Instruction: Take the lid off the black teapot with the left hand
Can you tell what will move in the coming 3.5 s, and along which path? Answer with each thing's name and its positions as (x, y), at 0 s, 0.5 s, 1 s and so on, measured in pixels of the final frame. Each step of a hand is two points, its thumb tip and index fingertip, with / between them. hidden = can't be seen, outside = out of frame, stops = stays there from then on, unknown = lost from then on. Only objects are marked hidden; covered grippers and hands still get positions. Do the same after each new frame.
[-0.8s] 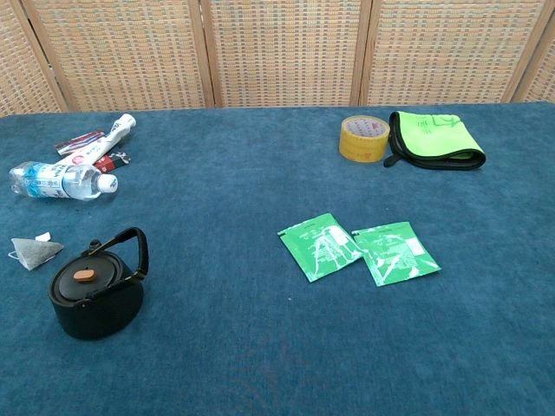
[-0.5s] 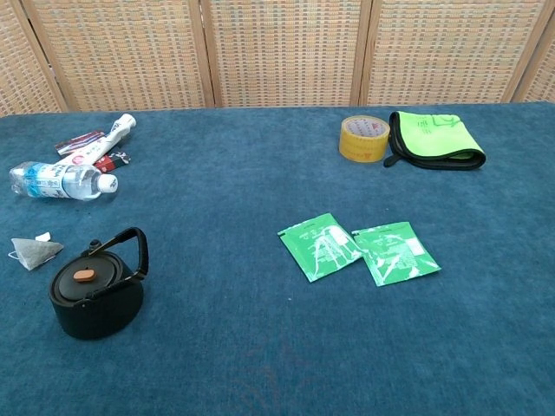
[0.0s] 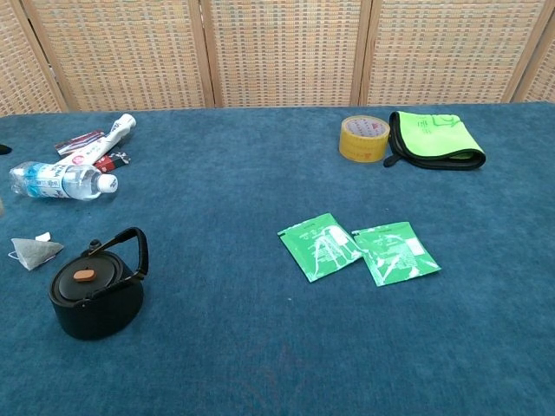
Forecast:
black teapot lid with orange knob: (87, 277) (87, 277) (87, 277) (87, 277) (86, 276) (68, 258) (33, 266) (27, 287)
left robot hand: (0, 247)/(2, 214) (44, 270)/(56, 249) (73, 283)/(82, 263) (79, 284)/(85, 268) (83, 281)/(86, 268) (64, 262)/(66, 249) (29, 270)/(32, 257) (9, 284)/(35, 219)

